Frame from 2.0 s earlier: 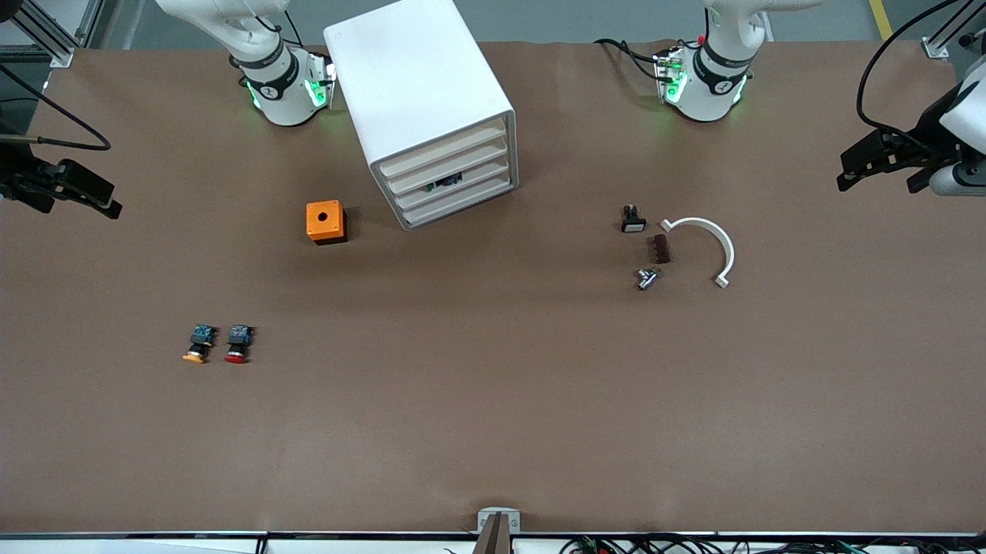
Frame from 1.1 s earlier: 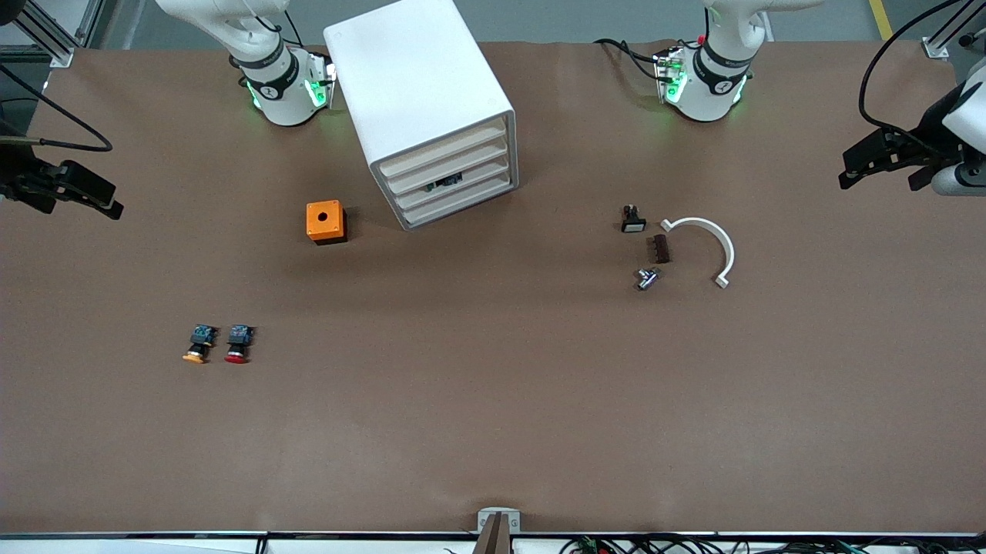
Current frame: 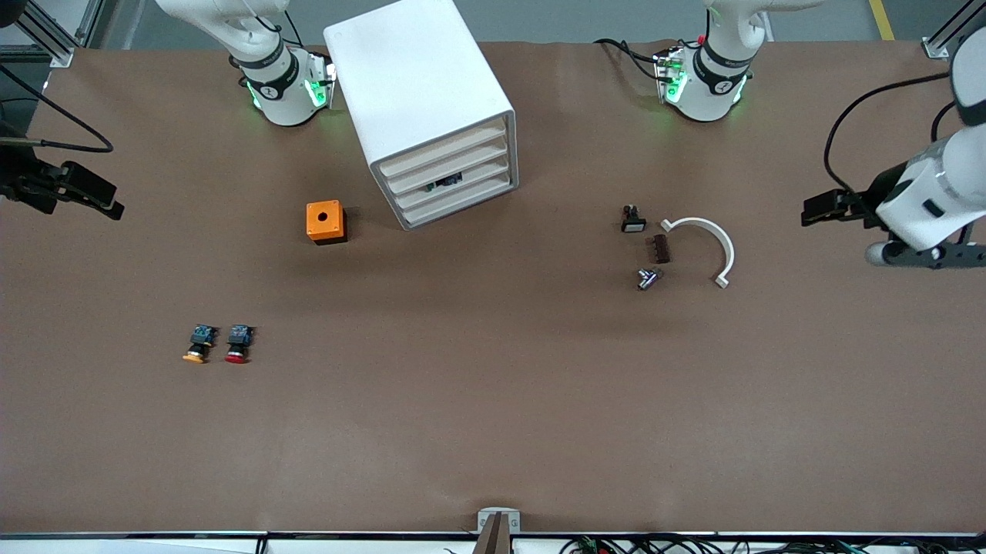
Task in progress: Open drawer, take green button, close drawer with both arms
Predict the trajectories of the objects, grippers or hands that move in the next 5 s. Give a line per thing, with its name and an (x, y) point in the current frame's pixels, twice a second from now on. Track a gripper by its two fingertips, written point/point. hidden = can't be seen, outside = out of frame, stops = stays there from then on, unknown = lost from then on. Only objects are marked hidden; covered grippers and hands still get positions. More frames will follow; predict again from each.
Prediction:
robot's left gripper: (805, 221)/(863, 222) (734, 256)/(784, 246) (642, 271)/(678, 238) (578, 264)/(599, 224) (542, 250)/(550, 213) (519, 228)/(520, 197) (504, 207)/(504, 190) (494, 191)/(494, 176) (486, 172)/(486, 159) stops
robot's right gripper: (57, 208)/(119, 214) (57, 208)/(119, 214) (58, 209)/(120, 214) (69, 226)/(129, 232) (99, 260)/(156, 265) (146, 284)/(195, 289) (156, 284)/(205, 291) (188, 277)/(237, 289) (208, 271)/(255, 287) (219, 266)/(266, 285) (231, 262)/(275, 284)

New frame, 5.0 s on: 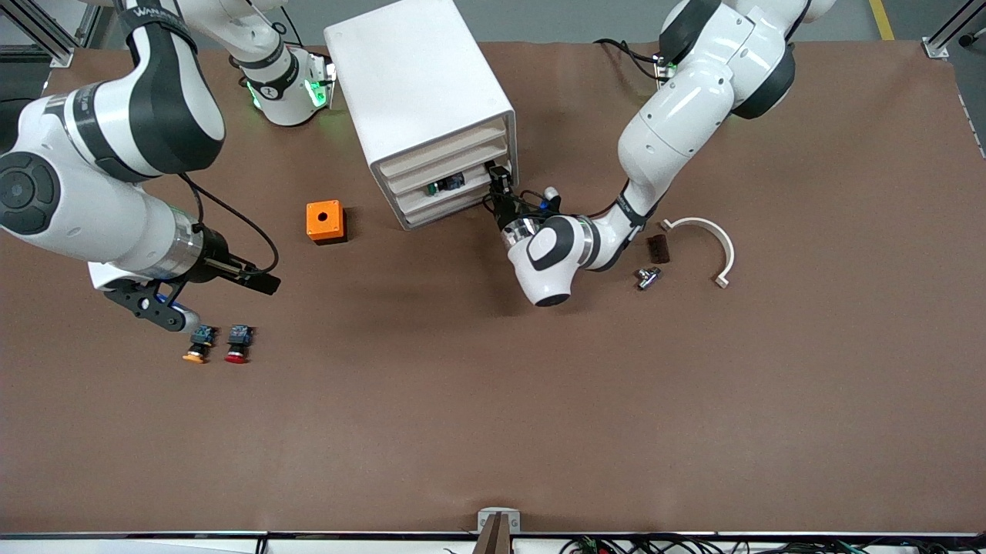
white drawer: (436, 157) (447, 178) (454, 193) (459, 202) stops
green push button: (445, 185) (458, 211) (465, 225) (470, 234) (470, 234) (470, 234) (470, 234) (470, 234) (470, 234) (470, 236) (466, 243)
robot's left gripper: (487, 164)/(487, 161) (501, 193)/(501, 189) (513, 213)/(513, 210) (517, 226)/(517, 212) (516, 256)/(530, 223) (532, 284)/(556, 248) (546, 311)/(576, 278) (546, 323)/(579, 295) (539, 335)/(574, 309) (533, 338)/(570, 315) (541, 342)/(579, 320)
robot's right gripper: (230, 262)/(275, 284) (236, 260)/(281, 283) (255, 255)/(298, 280) (294, 250)/(332, 281) (367, 248)/(396, 284) (405, 242)/(433, 276) (434, 230)/(463, 259) (457, 221)/(485, 247) (461, 223)/(489, 249) (468, 232)/(482, 245) (465, 236)/(478, 248)

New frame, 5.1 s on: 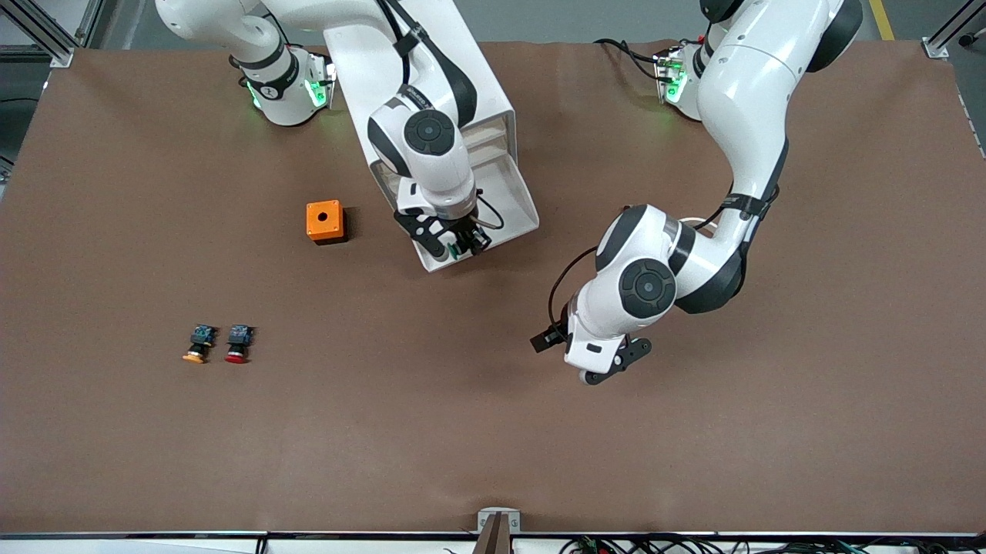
white drawer: (459, 203) (459, 203) (459, 203) (459, 203) (459, 203) (453, 193) (443, 171) (436, 157) stops
green push button: (465, 245) (406, 271) (328, 300) (250, 329) (269, 347) (279, 348) stops
robot's left gripper: (541, 341)/(579, 319) (532, 332)/(568, 310) (498, 300)/(535, 282) (482, 284)/(519, 268) (475, 273)/(512, 258) (460, 254)/(497, 240) (446, 230)/(482, 216) (441, 215)/(477, 200) (438, 207)/(473, 191) stops
robot's right gripper: (461, 238)/(474, 250) (402, 264)/(418, 274) (315, 291)/(334, 298) (254, 320)/(275, 322) (266, 344)/(285, 343) (271, 348)/(289, 345) (272, 348)/(291, 345) (256, 352)/(296, 347) (213, 347)/(255, 344) (168, 321)/(212, 322) (144, 296)/(190, 295)

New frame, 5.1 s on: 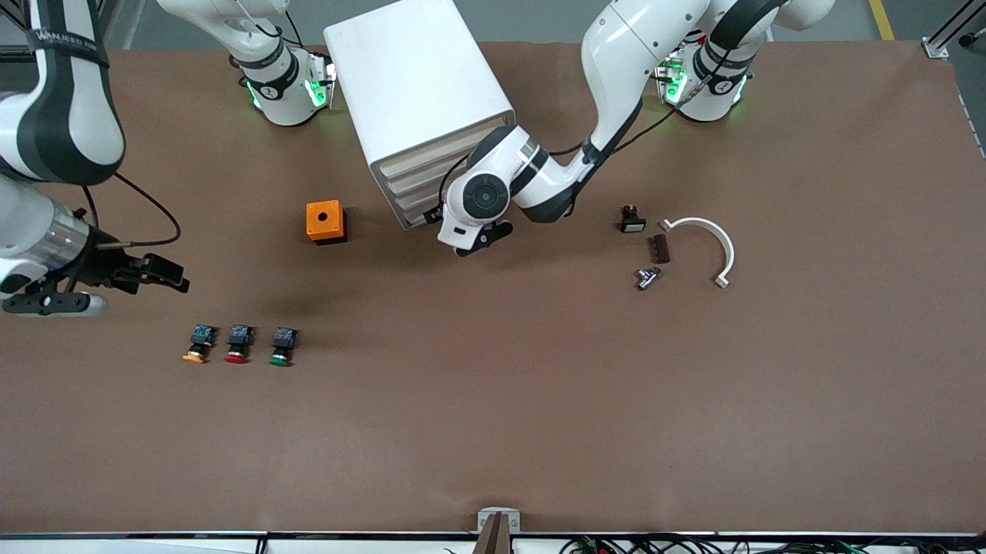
robot's left gripper: (436, 211)/(470, 194) (462, 257)/(495, 234) (505, 296)/(536, 269) (537, 314)/(569, 286) (609, 306)/(650, 283) (697, 268)/(748, 253) (777, 217)/(831, 212) (815, 215)/(872, 211) (837, 214)/(899, 211) (846, 199)/(909, 195) (840, 194)/(902, 191)
robot's right gripper: (138, 289)/(185, 288) (110, 264)/(161, 262) (62, 243)/(119, 245) (42, 237)/(102, 242) (43, 233)/(104, 238) (38, 226)/(99, 231) stops

